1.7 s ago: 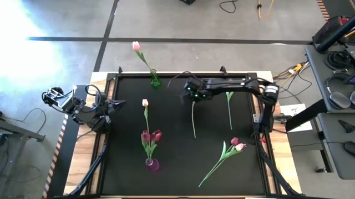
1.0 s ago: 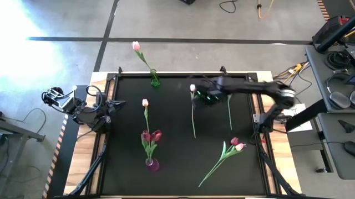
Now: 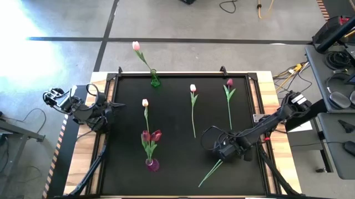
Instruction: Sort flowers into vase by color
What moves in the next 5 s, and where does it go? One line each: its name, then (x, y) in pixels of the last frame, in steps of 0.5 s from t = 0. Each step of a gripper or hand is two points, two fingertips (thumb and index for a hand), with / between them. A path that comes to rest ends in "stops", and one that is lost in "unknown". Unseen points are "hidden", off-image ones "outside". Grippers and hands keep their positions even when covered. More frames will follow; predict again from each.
light pink tulip: (223, 162) (223, 162) (223, 161) (225, 159) (226, 159) (225, 151) (211, 102) (196, 54) (167, 47) (151, 46) (151, 51)
dark red tulip: (221, 159) (220, 159) (216, 155) (211, 151) (207, 148) (203, 148) stops
left gripper: (125, 105)/(125, 104) (125, 105)/(125, 104) (125, 105)/(125, 104) (125, 105)/(125, 104) (125, 105)/(125, 104) (125, 104)/(125, 103) (124, 101)/(124, 100) (123, 98)/(123, 97) stops
right gripper: (221, 155)/(227, 159) (221, 157)/(225, 161) (224, 156)/(227, 159) (226, 155)/(229, 157) (228, 153)/(231, 155) (225, 142)/(227, 144) (210, 97)/(211, 99) (195, 51)/(195, 54) (165, 44)/(165, 46) (149, 41)/(149, 44) (149, 46)/(149, 48)
hand on the right: outside outside outside outside outside outside outside outside (177, 197)/(176, 192) (156, 184)/(155, 177) (157, 183)/(161, 175)

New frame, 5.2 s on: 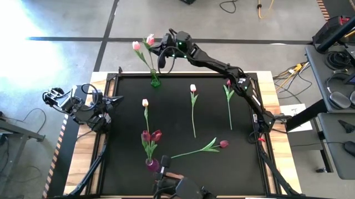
light pink tulip: (151, 53) (153, 58) (155, 61) (158, 59) stops
dark red tulip: (229, 101) (229, 101) (229, 101) (229, 101) (229, 101) (229, 101) (229, 101) (229, 101) (229, 97) (229, 93) (220, 81)
left gripper: (124, 97)/(124, 96) (124, 97)/(124, 96) (124, 97)/(124, 96) (124, 98)/(124, 96) (124, 98)/(124, 97) (124, 98)/(124, 97) (127, 101)/(127, 100) (129, 105)/(129, 104) stops
right gripper: (149, 48)/(149, 50) (151, 53)/(151, 56) (154, 55)/(154, 59) (159, 49)/(158, 57) (169, 47)/(165, 58) (178, 44)/(172, 59) (201, 68)/(200, 75) (224, 96)/(232, 96) (224, 91)/(229, 91) (224, 86)/(226, 86) (217, 76)/(218, 77)
hand on the right: (157, 183)/(164, 174) (160, 184)/(167, 175) (167, 184)/(171, 176) (174, 187)/(179, 181) outside outside outside outside outside outside outside

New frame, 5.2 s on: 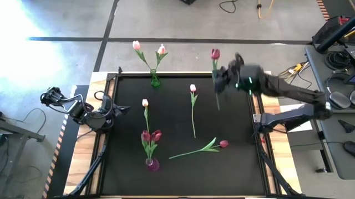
dark red tulip: (215, 76) (193, 108) (155, 139) (148, 145) (146, 147) stops
left gripper: (130, 108)/(130, 106) (131, 108)/(131, 107) (130, 108)/(130, 106) (130, 109)/(130, 107) (131, 112)/(131, 111) (131, 113)/(131, 111) (132, 113)/(132, 112) (132, 113)/(132, 112) (132, 113)/(132, 112) (132, 114)/(132, 112) (134, 116)/(134, 114)
right gripper: (214, 72)/(214, 75) (192, 110)/(191, 112) (154, 141)/(153, 143) (147, 146)/(146, 148) (146, 150)/(145, 152) (145, 149)/(144, 151) (146, 148)/(144, 152) (148, 147)/(144, 153) (150, 146)/(144, 155) (153, 147)/(144, 158) (167, 132)/(158, 145)

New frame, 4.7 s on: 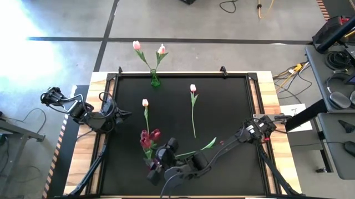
light pink tulip: (147, 123) (147, 123) (147, 123) (147, 123) (147, 123) (147, 123) (148, 122) (151, 117) (151, 119) (149, 119) (148, 99)
left gripper: (132, 114)/(132, 112) (135, 118)/(135, 115) (137, 122)/(139, 117) (139, 122)/(142, 117) (141, 118)/(145, 115) (142, 114)/(149, 112) (146, 110)/(149, 110) (149, 103)/(154, 103) (147, 108)/(156, 107) (150, 108)/(154, 108) (149, 90)/(151, 89)
right gripper: (154, 147)/(144, 159) (176, 122)/(168, 136) (198, 97)/(193, 112) (211, 83)/(207, 98) (210, 83)/(206, 98) (209, 84)/(204, 98) stops

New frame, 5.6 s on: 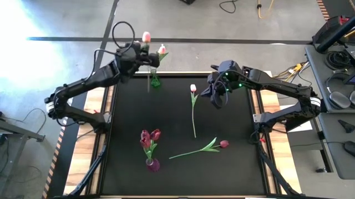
light pink tulip: (148, 59) (148, 45) (150, 47) (151, 53) (151, 59) stops
left gripper: (148, 53)/(148, 50) (149, 40)/(148, 38) (150, 40)/(149, 38) (151, 48)/(149, 44) (153, 56)/(149, 50) (148, 60)/(143, 53) (155, 70)/(153, 64) (169, 88)/(168, 86) (150, 93)/(149, 92) (131, 98)/(131, 97) (119, 97)/(119, 96)
right gripper: (208, 81)/(200, 95) (208, 80)/(200, 93) (208, 80)/(199, 93) (208, 80)/(199, 93) (208, 80)/(199, 93) (209, 79)/(200, 92) (214, 87)/(211, 91) (221, 90)/(220, 92) (214, 115)/(215, 120) (208, 141)/(211, 149) (204, 146)/(206, 154)
hand on the left: outside (134, 190)/(130, 185) (136, 180)/(131, 175) (134, 184)/(126, 185) (131, 188)/(120, 195) outside outside outside outside outside outside

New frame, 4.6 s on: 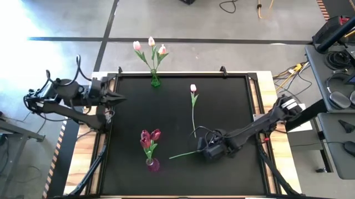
dark red tulip: (202, 149) (202, 149) (201, 145) (201, 145) (200, 139) (199, 137) (199, 136) (204, 136) (189, 133) (168, 128) (151, 137)
left gripper: (127, 99)/(127, 98) (117, 97)/(117, 96) (107, 93)/(107, 92) (106, 94)/(106, 92) (106, 94)/(106, 92) (106, 94)/(106, 92) (106, 94)/(106, 92) (106, 93)/(106, 92) stops
right gripper: (206, 146)/(210, 155) (204, 145)/(206, 154) (202, 142)/(205, 149) (205, 142)/(207, 150) (206, 138)/(208, 144) (207, 133)/(209, 141) (207, 132)/(209, 139) (206, 133)/(208, 135) (189, 130)/(190, 132) (169, 128)/(169, 130) (151, 139)/(151, 141)

